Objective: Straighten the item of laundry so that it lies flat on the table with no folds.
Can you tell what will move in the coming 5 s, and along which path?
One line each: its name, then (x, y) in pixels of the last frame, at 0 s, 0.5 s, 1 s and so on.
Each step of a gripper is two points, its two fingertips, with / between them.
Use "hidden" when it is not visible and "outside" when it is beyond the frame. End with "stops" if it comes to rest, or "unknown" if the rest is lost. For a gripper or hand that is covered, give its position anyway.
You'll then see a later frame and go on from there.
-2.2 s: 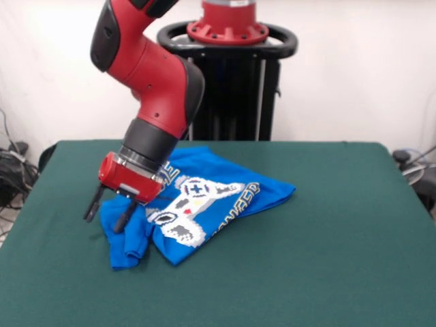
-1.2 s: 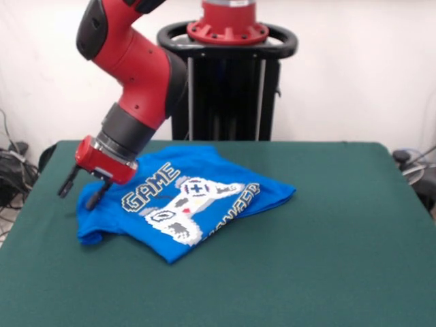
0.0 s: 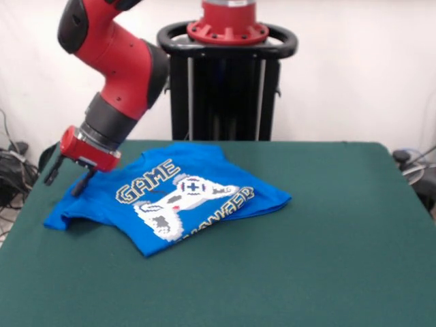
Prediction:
gripper: (71, 186)/(52, 180) (58, 151)/(40, 146) (78, 145)/(60, 141) (94, 149)/(76, 145) (116, 157)/(98, 153) (146, 167)/(128, 164) (176, 158)/(157, 156) (174, 139)/(154, 137) (177, 143)/(157, 140) (184, 181)/(164, 179) (178, 196)/(159, 194)

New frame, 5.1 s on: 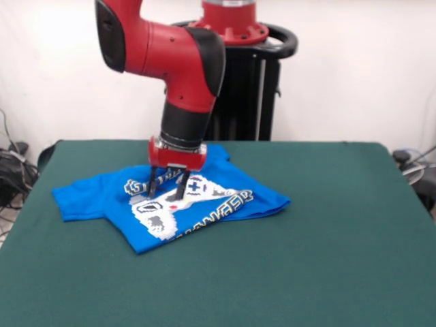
gripper: (178, 196)/(159, 195) (178, 197)/(159, 195) (182, 195)/(162, 193) (199, 186)/(180, 185) (220, 180)/(200, 179) (251, 183)/(232, 183) (282, 179)/(264, 179) (260, 177)/(242, 175) (248, 178)/(229, 173) (239, 192)/(220, 186) (220, 206)/(200, 200)

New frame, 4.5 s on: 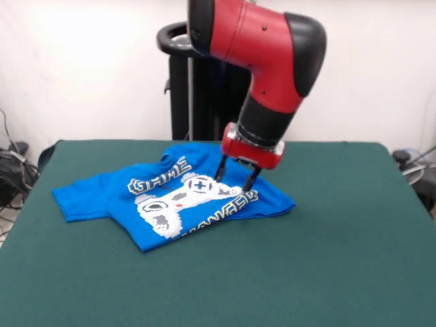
gripper: (245, 184)/(226, 178) (223, 205)/(204, 198) (217, 212)/(198, 205) (216, 212)/(197, 205) (215, 215)/(196, 208) (211, 216)/(191, 209) (209, 227)/(188, 219) (215, 235)/(194, 227) (208, 217)/(189, 208) (198, 209)/(180, 200) (186, 219)/(167, 210)

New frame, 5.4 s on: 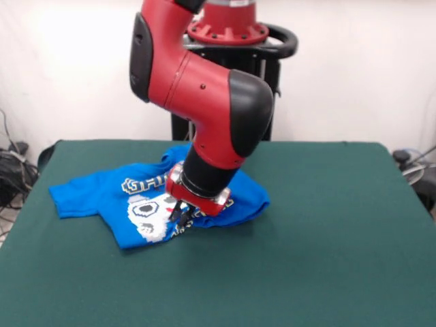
blue printed T-shirt: (163, 196) (164, 196) (169, 197) (180, 198) (195, 198) (206, 198) (208, 196) (207, 197) (206, 196) (202, 195) (193, 192)
gripper: (181, 222)/(177, 221) (181, 222)/(181, 222) (188, 224)/(188, 224) (208, 224)/(208, 224) (237, 222)/(237, 222) (260, 207)/(260, 207) (264, 193)/(264, 193) (258, 197)/(258, 197) (257, 190)/(257, 190) (235, 187)/(235, 187) (208, 188)/(208, 188)

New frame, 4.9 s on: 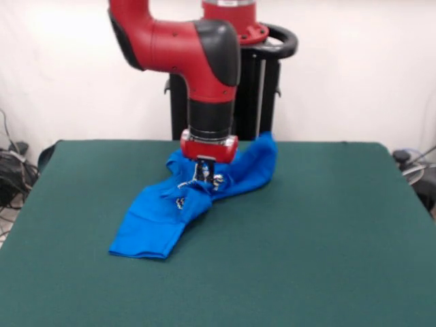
blue printed T-shirt: (193, 191) (192, 192) (193, 193) (197, 195) (202, 196) stops
gripper: (208, 188)/(208, 188) (209, 188)/(209, 188) (210, 185)/(210, 185) (233, 160)/(233, 160) (243, 155)/(223, 153) (243, 159)/(222, 156) (248, 162)/(228, 159) (271, 163)/(250, 160) (279, 174)/(266, 172) (260, 170)/(260, 170) (259, 168)/(259, 168)

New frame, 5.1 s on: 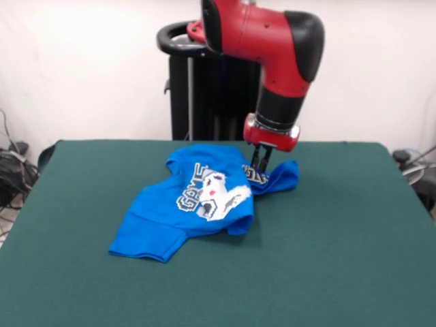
gripper: (260, 168)/(260, 168) (260, 168)/(260, 168) (266, 165)/(266, 165) (270, 159)/(270, 159) (265, 174)/(265, 174) (261, 186)/(261, 186) (261, 190)/(261, 190) (283, 202)/(283, 202) (318, 206)/(318, 206) (320, 205)/(320, 205) (315, 203)/(315, 203)

